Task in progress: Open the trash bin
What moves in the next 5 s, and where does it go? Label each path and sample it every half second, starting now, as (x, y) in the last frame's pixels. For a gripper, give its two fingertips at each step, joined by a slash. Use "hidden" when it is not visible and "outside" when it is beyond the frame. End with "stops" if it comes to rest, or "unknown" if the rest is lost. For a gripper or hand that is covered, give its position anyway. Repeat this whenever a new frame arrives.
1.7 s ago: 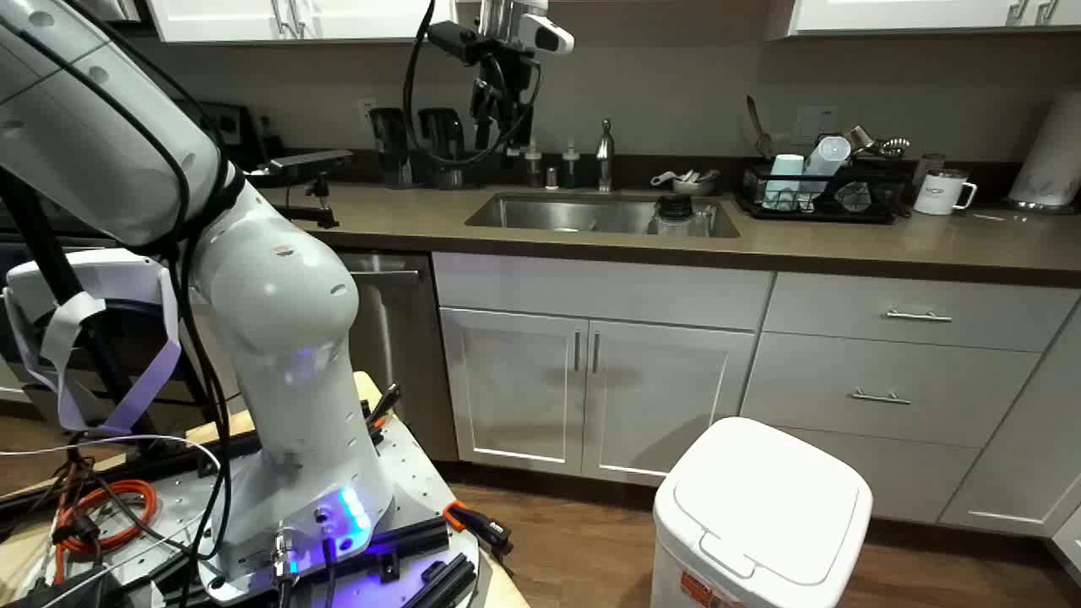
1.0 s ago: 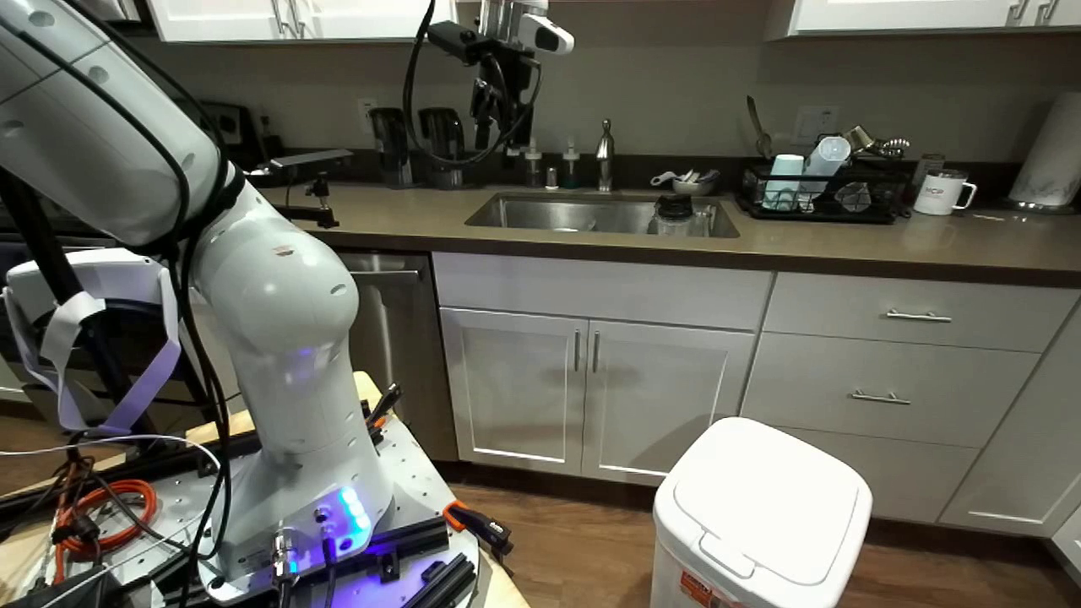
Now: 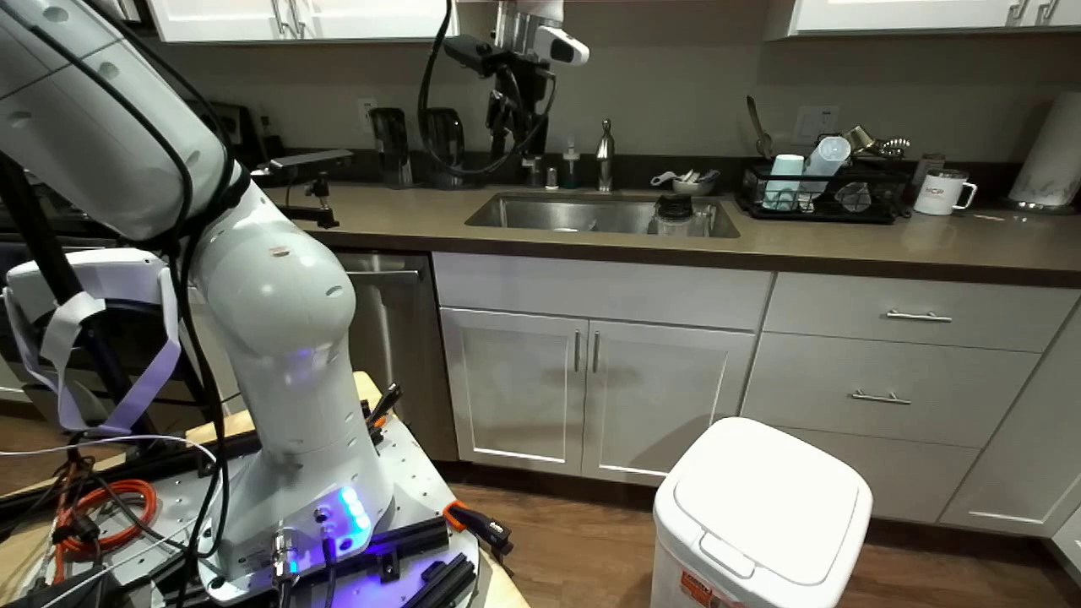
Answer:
gripper: (521, 180)/(498, 161) (589, 234)/(563, 216) (638, 281)/(607, 261) (660, 316)/(626, 291) (660, 316)/(626, 291) (684, 338)/(645, 311) (721, 368)/(676, 339) (793, 403)/(744, 371) (813, 447)/(770, 406) (815, 461)/(777, 420) (814, 472)/(777, 427)

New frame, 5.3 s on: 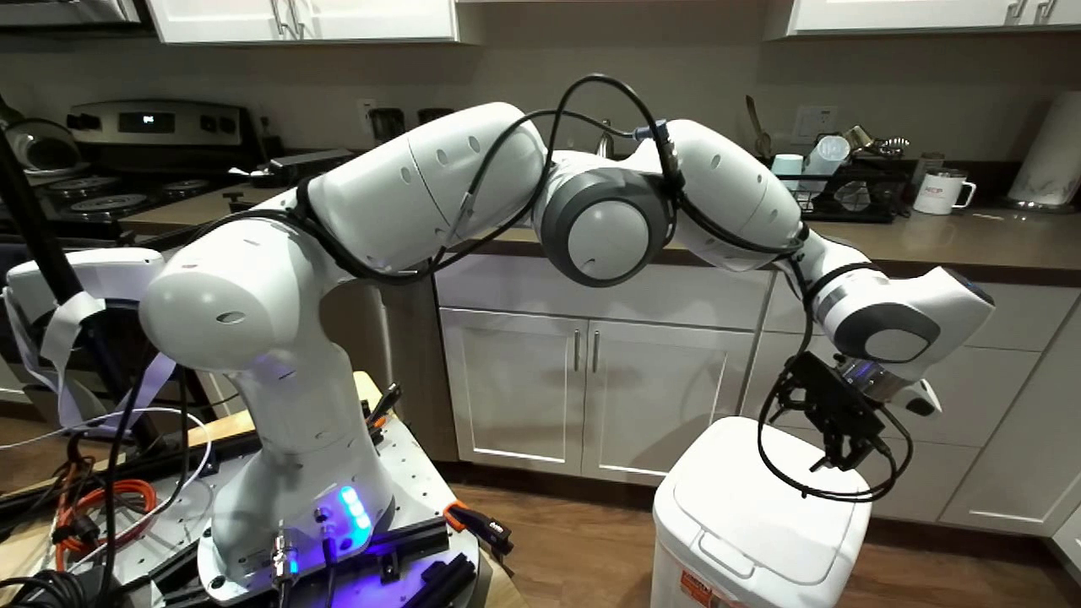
gripper: (812, 470)/(775, 426) (820, 497)/(781, 454) (800, 584)/(760, 535) (784, 606)/(745, 554) (770, 596)/(735, 546) (761, 603)/(728, 552) outside/(727, 561) outside/(739, 568) outside/(739, 555) (760, 603)/(730, 546) (756, 596)/(728, 541)

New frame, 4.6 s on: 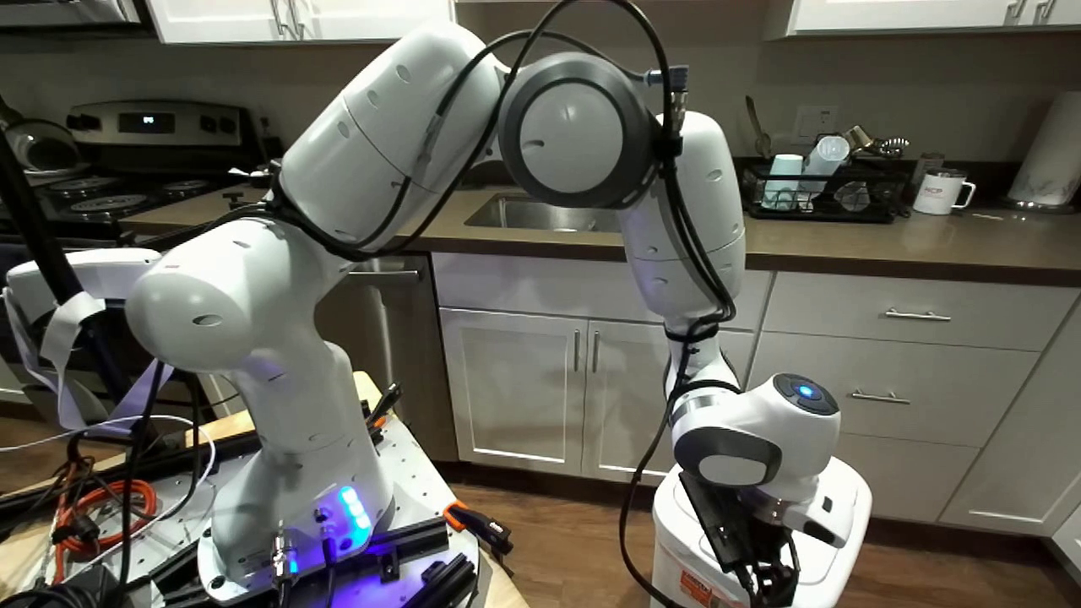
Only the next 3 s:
white trash bin lid: (768, 502) (768, 502) (768, 502) (768, 502) (768, 502) (782, 472) (812, 407)
gripper: (758, 602)/(730, 545) (756, 596)/(728, 541) (755, 606)/(727, 552) outside/(725, 561) outside/(728, 567) outside/(743, 564) (775, 597)/(741, 537)

